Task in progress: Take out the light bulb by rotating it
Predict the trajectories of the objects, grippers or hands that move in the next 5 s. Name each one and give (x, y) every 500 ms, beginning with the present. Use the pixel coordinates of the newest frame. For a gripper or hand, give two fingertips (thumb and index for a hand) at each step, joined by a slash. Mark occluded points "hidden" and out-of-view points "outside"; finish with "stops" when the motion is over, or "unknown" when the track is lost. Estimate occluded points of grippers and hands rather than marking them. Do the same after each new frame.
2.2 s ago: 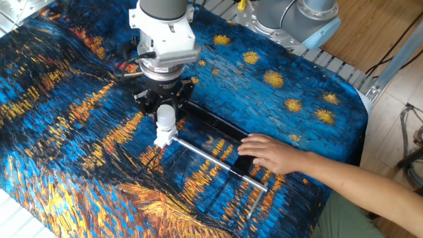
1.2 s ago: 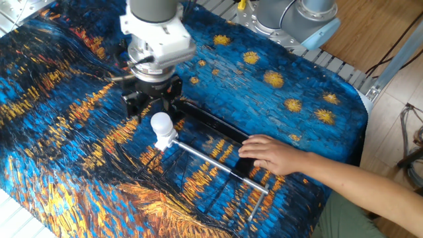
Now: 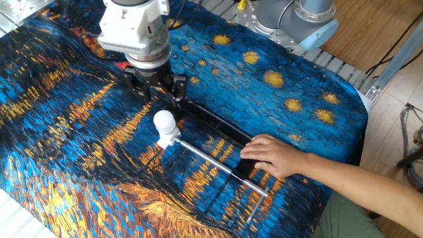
gripper: (175, 103)/(151, 99) (177, 110)/(155, 104) (178, 116)/(157, 109) (177, 119)/(157, 111) (176, 121)/(157, 114) (173, 121)/(159, 115) (171, 122)/(161, 117) (169, 119)/(160, 115) (167, 117)/(157, 115) (164, 116)/(155, 115) (162, 115)/(153, 116)

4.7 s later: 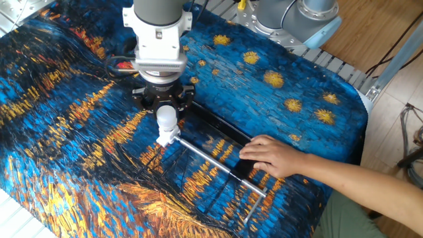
white light bulb: (167, 118) (166, 118) (165, 119) (162, 125) (161, 129) (162, 128) (164, 126) (166, 122) (168, 119) stops
white bulb socket: (168, 136) (167, 136) (166, 137) (166, 141) (165, 144) (166, 144) (168, 142) (170, 138) (172, 134) stops
gripper: (163, 115)/(154, 115) (161, 116)/(152, 117) (159, 117)/(151, 120) (166, 119)/(145, 126) (167, 117)/(141, 128) (162, 112)/(137, 124) (171, 104)/(145, 110) (177, 106)/(154, 104) (180, 111)/(162, 106) (181, 116)/(163, 110) (179, 119)/(163, 112)

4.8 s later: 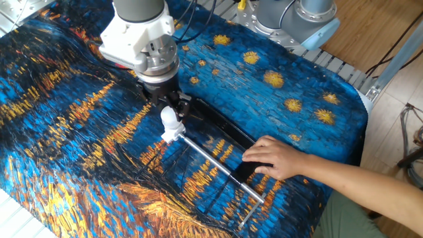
white light bulb: (170, 117) (169, 117) (169, 118) (168, 119) (167, 121) (166, 122) (165, 122) (163, 123) (160, 130) (162, 128) (167, 124)
white bulb socket: (173, 132) (173, 132) (173, 133) (171, 135) (168, 138) (167, 139) (166, 141) (164, 142) (165, 145) (167, 144) (170, 139)
gripper: (180, 118)/(163, 112) (175, 117)/(163, 112) (173, 119)/(167, 116) (167, 116)/(165, 115) (164, 119)/(163, 118) (159, 119)/(159, 118) (155, 121)/(154, 121) (158, 120)/(146, 123) (167, 115)/(138, 125) (165, 104)/(136, 113) (173, 100)/(146, 101)

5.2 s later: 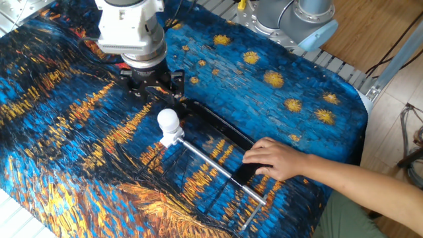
white light bulb: (169, 120) (169, 118) (169, 118) (169, 118) (169, 118) (168, 118) (167, 120) (167, 120) (166, 118) (164, 119) (159, 124)
white bulb socket: (172, 136) (172, 134) (172, 134) (172, 134) (172, 134) (172, 134) (171, 136) (169, 137) (167, 137) (165, 139) (162, 142)
human hand: (256, 172)/(243, 161) (255, 173)/(243, 161) (255, 173)/(243, 161) (255, 173)/(243, 161) (255, 173)/(243, 161) (255, 172)/(242, 161) (255, 171)/(242, 161) (255, 170)/(242, 160) (254, 168)/(241, 159) (253, 165)/(239, 157) (252, 164)/(237, 156)
gripper: (174, 101)/(148, 100) (178, 106)/(156, 100) (178, 113)/(158, 104) (177, 118)/(159, 109) (177, 121)/(162, 113) (173, 118)/(165, 114) (171, 123)/(167, 121) (167, 120)/(163, 118) (161, 116)/(158, 115) (156, 117)/(153, 117) (151, 122)/(147, 123)

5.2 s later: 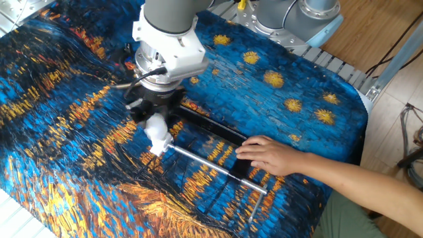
white light bulb: (157, 126) (158, 133) (161, 134) (165, 130) (169, 123) stops
white bulb socket: (161, 144) (162, 150) (165, 149) (169, 145) (172, 139) stops
human hand: (251, 164)/(237, 156) (253, 166)/(239, 159) (254, 170)/(241, 160) (255, 175)/(243, 163) stops
gripper: (148, 124)/(145, 125) (153, 114)/(131, 123) (157, 102)/(135, 106) (165, 104)/(147, 100) (170, 108)/(153, 101) (176, 115)/(159, 106) (180, 122)/(162, 111) (181, 124)/(163, 113) (180, 124)/(165, 115) (176, 122)/(166, 116) (174, 124)/(166, 119)

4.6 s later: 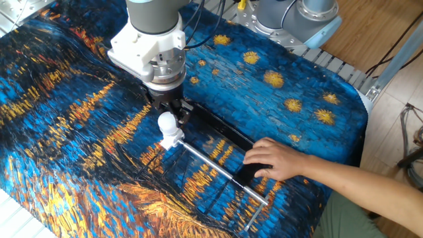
white light bulb: (168, 123) (167, 126) (166, 129) (166, 131) (164, 136) (162, 138) (165, 134) (169, 129) stops
white bulb socket: (172, 139) (171, 142) (169, 144) (168, 147) (167, 151) (167, 152) (169, 148) (171, 144) stops
gripper: (175, 121)/(166, 116) (174, 124)/(166, 120) (173, 125)/(166, 121) (167, 127)/(162, 125) (161, 128)/(156, 127) (173, 124)/(148, 122) (179, 117)/(156, 115) (183, 121)/(162, 117) (182, 124)/(162, 118) (183, 127)/(164, 120) (183, 128)/(163, 120)

